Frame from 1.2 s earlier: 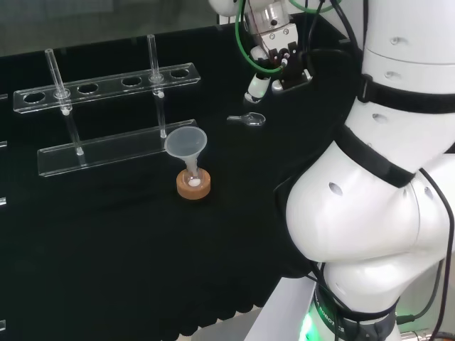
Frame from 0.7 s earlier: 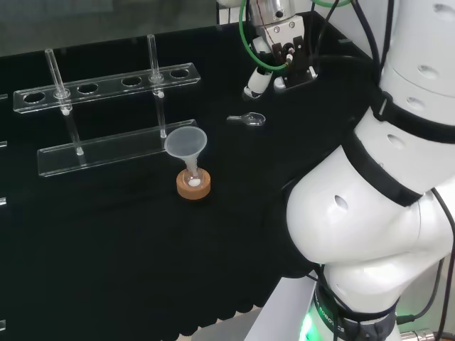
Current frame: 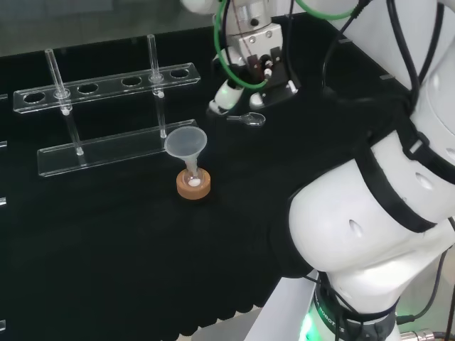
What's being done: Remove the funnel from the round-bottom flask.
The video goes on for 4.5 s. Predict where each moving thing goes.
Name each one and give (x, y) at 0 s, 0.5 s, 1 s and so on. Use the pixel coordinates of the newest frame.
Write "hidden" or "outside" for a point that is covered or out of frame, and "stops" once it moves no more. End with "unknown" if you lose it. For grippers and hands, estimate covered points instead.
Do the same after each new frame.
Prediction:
translucent plastic funnel: (187, 147) (187, 147) (187, 147) (187, 147) (187, 147) (187, 147) (187, 147) (188, 139) (188, 129) (189, 119)
robot's hand: (223, 91) (189, 108) (168, 128) (167, 142) (171, 145) (173, 145) (183, 144) (192, 145) (189, 139) (189, 120)

